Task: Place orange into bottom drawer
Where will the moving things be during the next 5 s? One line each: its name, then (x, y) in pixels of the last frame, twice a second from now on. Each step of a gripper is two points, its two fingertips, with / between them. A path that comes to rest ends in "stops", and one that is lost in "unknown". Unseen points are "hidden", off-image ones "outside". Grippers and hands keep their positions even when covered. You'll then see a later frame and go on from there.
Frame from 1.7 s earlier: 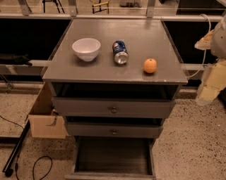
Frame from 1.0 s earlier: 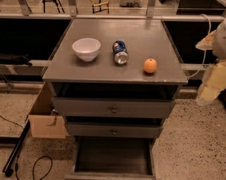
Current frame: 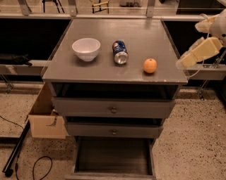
robot gripper: (179, 66)/(182, 60) (163, 59)/(167, 53) (154, 60)/(157, 52) (155, 62)/(158, 55) (155, 65)/(157, 57) (153, 67)/(156, 59) (149, 70)/(152, 61) (146, 72)/(149, 63) (147, 69)/(150, 61) (148, 67)/(151, 59) (148, 67)/(151, 59)

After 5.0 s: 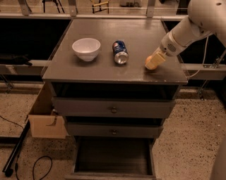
orange: (152, 63) (154, 62) (157, 61) (163, 61) (167, 60) (164, 60) (156, 82) (149, 107) (149, 116) (145, 128) (142, 138)
robot gripper: (148, 67)/(151, 59) (150, 67)/(154, 57) (153, 67)/(157, 55) (160, 67)/(164, 53) (163, 67)/(167, 52) (159, 67)/(164, 51) (151, 90)/(157, 73) (144, 116)/(151, 97) (143, 124)/(150, 105) (140, 136)/(147, 119) (137, 145)/(144, 129)

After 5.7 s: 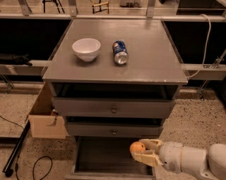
orange: (138, 149) (133, 151) (128, 148) (127, 149) (124, 148) (123, 148) (122, 148) (123, 144) (124, 140) (124, 144) (124, 149)
robot gripper: (133, 155)/(140, 141) (129, 157)/(135, 144) (124, 152)/(130, 142) (123, 153)/(129, 143) (121, 153)/(126, 143) (119, 152)/(125, 143) (118, 152)/(124, 143) (120, 148)/(125, 139) (121, 144)/(126, 136) (121, 148)/(125, 140) (120, 152)/(125, 144)

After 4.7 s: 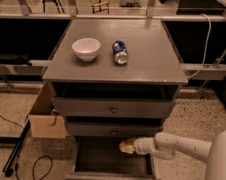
orange: (124, 146) (124, 150) (121, 152) (121, 155) (121, 156) (121, 153) (121, 152) (120, 153) (119, 154) (120, 156) (120, 157)
robot gripper: (121, 149)/(125, 141) (120, 153)/(125, 145) (118, 155)/(123, 148) (118, 157)/(123, 151) (118, 158)/(123, 152) (118, 156)/(123, 149) (118, 155)/(123, 148) (117, 156)/(122, 149) (117, 157)/(121, 150) (117, 159)/(121, 152) (117, 159)/(121, 153)

